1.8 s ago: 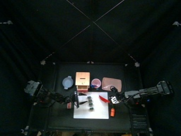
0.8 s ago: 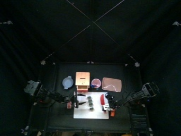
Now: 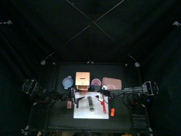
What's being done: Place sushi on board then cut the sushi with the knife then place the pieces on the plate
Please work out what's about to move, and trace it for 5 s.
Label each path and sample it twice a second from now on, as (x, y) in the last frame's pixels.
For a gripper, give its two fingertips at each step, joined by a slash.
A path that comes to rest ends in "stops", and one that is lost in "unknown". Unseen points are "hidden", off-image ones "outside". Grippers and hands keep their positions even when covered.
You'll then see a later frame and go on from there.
green sushi piece: (89, 98) (89, 98) (89, 98) hidden hidden hidden hidden (106, 83) stops
robot's left gripper: (82, 91)/(83, 98) (80, 88)/(81, 95) (79, 88)/(81, 95) (79, 88)/(80, 94) (79, 88)/(80, 94) (79, 87)/(80, 94) (79, 88)/(80, 95) (79, 89)/(80, 96) (79, 88)/(81, 94) (78, 86)/(80, 93) (78, 86)/(80, 92)
robot's right gripper: (97, 97)/(99, 92) (90, 99)/(90, 94) (89, 100)/(90, 94) (90, 99)/(90, 95) (98, 95)/(99, 92) (109, 86)/(112, 84) (106, 83)/(110, 82) (103, 86)/(108, 83) (96, 103)/(98, 97) (91, 104)/(91, 98) (91, 103)/(91, 97)

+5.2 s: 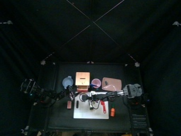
robot's right gripper: (91, 103)/(92, 97) (91, 102)/(91, 97) (98, 98)/(99, 94) (113, 85)/(116, 84) (110, 85)/(114, 83) (106, 86)/(110, 83) (94, 102)/(95, 97) (92, 107)/(92, 101) (92, 106)/(92, 101) (95, 102)/(96, 98) (113, 91)/(116, 89)

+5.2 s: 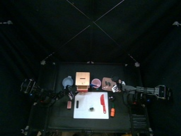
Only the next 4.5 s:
robot's right gripper: (115, 88)/(118, 86) (113, 85)/(118, 83) (107, 88)/(111, 85) (96, 108)/(97, 103) (93, 112)/(93, 106) (93, 110)/(93, 105) (93, 108)/(93, 105) (108, 95)/(111, 92) (119, 90)/(122, 89) (118, 86)/(123, 85)

